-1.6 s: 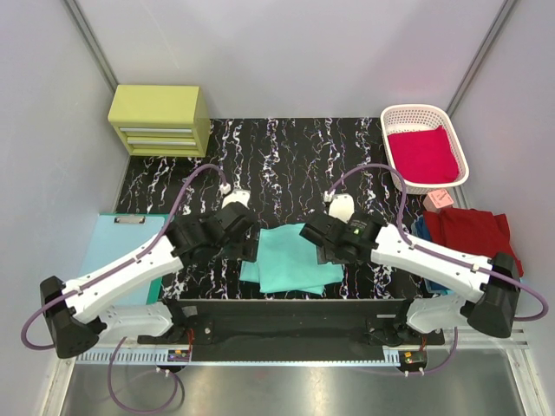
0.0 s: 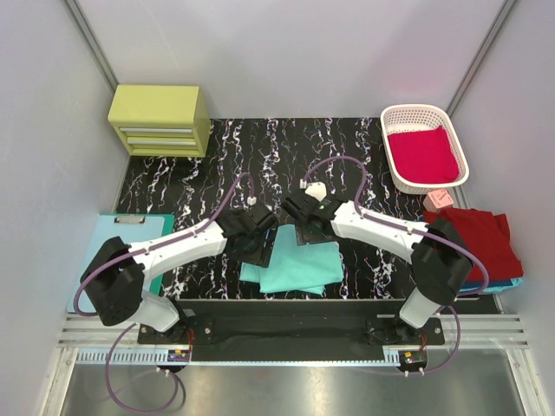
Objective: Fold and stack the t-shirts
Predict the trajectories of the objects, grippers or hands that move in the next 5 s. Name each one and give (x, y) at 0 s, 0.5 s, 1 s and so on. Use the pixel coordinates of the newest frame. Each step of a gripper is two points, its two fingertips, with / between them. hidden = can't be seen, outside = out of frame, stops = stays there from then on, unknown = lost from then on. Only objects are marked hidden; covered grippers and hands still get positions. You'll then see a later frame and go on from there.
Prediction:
teal t-shirt: (291, 259) (293, 259) (295, 260) (297, 260) (299, 260) (300, 261) (302, 261) (304, 261) (306, 262) stops
robot's left gripper: (243, 260)/(264, 265) (233, 267)/(254, 272) (233, 276)/(250, 280) (238, 273)/(254, 277) (244, 269)/(259, 273) (244, 268)/(259, 272) (245, 269)/(260, 272) (245, 269)/(260, 273) (246, 269)/(260, 273) (246, 269)/(261, 273) (255, 265)/(266, 267)
robot's right gripper: (307, 240)/(327, 238) (314, 249)/(334, 246) (306, 253)/(327, 250) (304, 276)/(324, 270) (307, 293)/(327, 286) (302, 286)/(322, 280) (308, 285)/(320, 281) (311, 282)/(323, 278) (313, 278)/(323, 275) (318, 278)/(318, 278) (316, 270)/(316, 270)

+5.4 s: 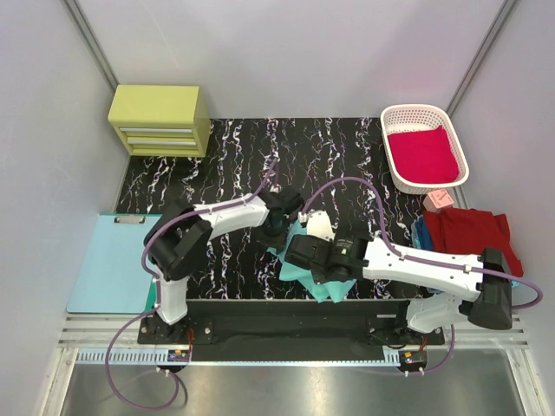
teal t-shirt: (310, 263) (303, 262) (295, 262) (288, 261) (280, 260) (272, 260) (265, 259) (257, 259) (250, 258) (242, 258) (234, 257)
robot's left gripper: (267, 250)/(277, 252) (276, 228)/(286, 229) (241, 214)/(256, 214) (220, 197)/(238, 194) (205, 203)/(223, 199) (185, 179)/(204, 173) (169, 174)/(188, 165) (165, 173)/(185, 164) (169, 178)/(189, 170) (159, 181)/(179, 172) (164, 183)/(183, 174)
robot's right gripper: (322, 271)/(322, 271) (312, 269)/(312, 269) (277, 248)/(277, 248) (262, 230)/(262, 230) (248, 230)/(248, 230) (215, 211)/(215, 211) (195, 208)/(195, 208) (195, 206)/(195, 206) (203, 209)/(203, 209) (190, 218)/(191, 217) (189, 223)/(207, 203)

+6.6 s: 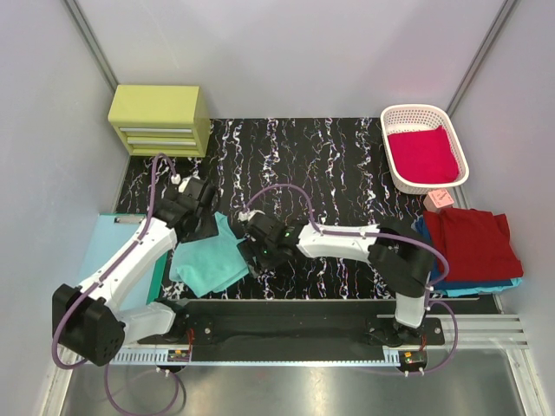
teal t-shirt: (211, 256) (211, 256) (215, 254) (238, 246) (261, 237) (283, 228) (291, 226) (295, 225) (290, 233) (283, 238) (274, 244)
robot's left gripper: (195, 236)/(211, 233) (195, 237)/(211, 234) (196, 239)/(212, 235) (196, 239)/(212, 236) (205, 238)/(220, 236) (235, 231)/(250, 232) (269, 223)/(284, 226) (285, 218)/(297, 221) (281, 236)/(281, 236) (271, 243)/(271, 243) (261, 254)/(261, 255)
robot's right gripper: (252, 273)/(270, 261) (246, 268)/(258, 260) (251, 268)/(255, 266) (267, 259)/(267, 259) (297, 244)/(297, 244) (328, 232)/(328, 232) (335, 230)/(335, 230) (335, 230)/(335, 230) (334, 229)/(334, 229) (327, 230)/(327, 230) (322, 230)/(324, 230)

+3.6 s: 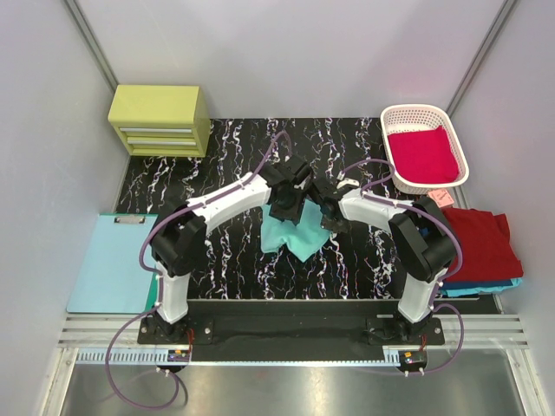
teal t-shirt: (295, 225) (289, 234) (282, 239) (273, 245) (268, 249) (268, 249) (268, 249) (271, 242) (279, 226) (286, 211) (290, 204)
robot's left gripper: (285, 220)/(296, 223) (279, 237)/(279, 237) (270, 245)/(270, 245) (253, 259)/(257, 260) (240, 254)/(255, 259) (237, 263)/(251, 268) (236, 269)/(250, 274) (238, 271)/(251, 275) (244, 266)/(257, 270) (254, 257)/(266, 261) (259, 242)/(274, 247)
robot's right gripper: (335, 230)/(335, 230) (333, 229)/(333, 229) (326, 230)/(326, 230) (322, 229)/(326, 230) (317, 224)/(328, 226) (302, 214)/(310, 215) (300, 221)/(304, 221) (302, 214)/(303, 214) (313, 186)/(313, 186) (315, 172)/(316, 173) (318, 161)/(326, 164)

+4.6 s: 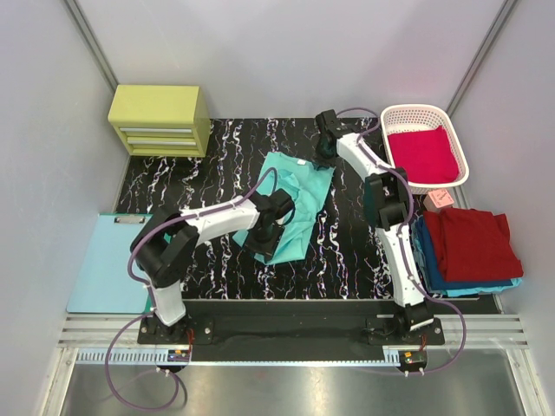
teal t-shirt: (288, 208) (291, 203) (292, 200) (292, 200) (292, 200) (293, 200) (304, 209) (309, 215) stops
robot's left gripper: (255, 257)/(266, 261) (257, 236)/(275, 243) (230, 213)/(253, 214) (232, 213)/(255, 214) (237, 221)/(258, 222) (241, 229)/(251, 229) (258, 248)/(260, 248) (266, 267)/(267, 267) (257, 239)/(278, 245) (270, 228)/(287, 231) (282, 210)/(298, 213)
robot's right gripper: (317, 169)/(318, 170) (318, 163)/(328, 167) (307, 192)/(321, 193) (305, 245)/(320, 245) (302, 249)/(316, 249) (303, 248)/(303, 248) (331, 258)/(331, 258) (343, 263)/(343, 263) (319, 219)/(332, 221) (320, 215)/(333, 216) (330, 212)/(343, 214)

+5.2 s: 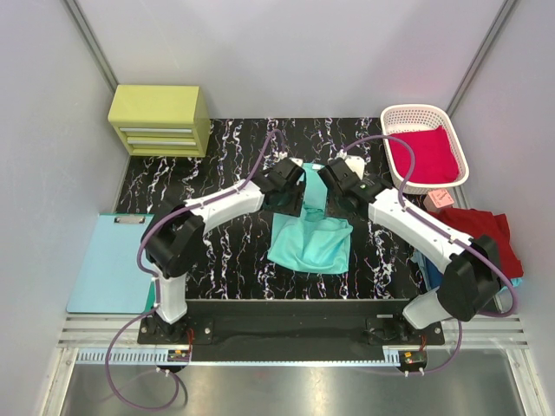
teal t-shirt: (310, 218) (310, 218) (310, 218) (309, 218) (308, 218) (308, 218) (308, 220) (310, 228) (310, 231) stops
robot's left gripper: (282, 210)/(298, 213) (288, 220)/(294, 222) (280, 220)/(280, 220) (265, 221)/(272, 222) (243, 220)/(270, 221) (251, 239)/(275, 243) (261, 258)/(275, 263) (270, 277)/(271, 277) (265, 214)/(291, 220) (265, 201)/(285, 203) (273, 207)/(291, 209)
robot's right gripper: (332, 212)/(345, 214) (333, 216)/(345, 217) (332, 220)/(343, 221) (332, 222)/(343, 223) (341, 247)/(352, 248) (337, 250)/(347, 251) (335, 256)/(339, 256) (340, 272)/(340, 272) (316, 199)/(325, 201) (325, 199)/(330, 200) (323, 205)/(327, 205)

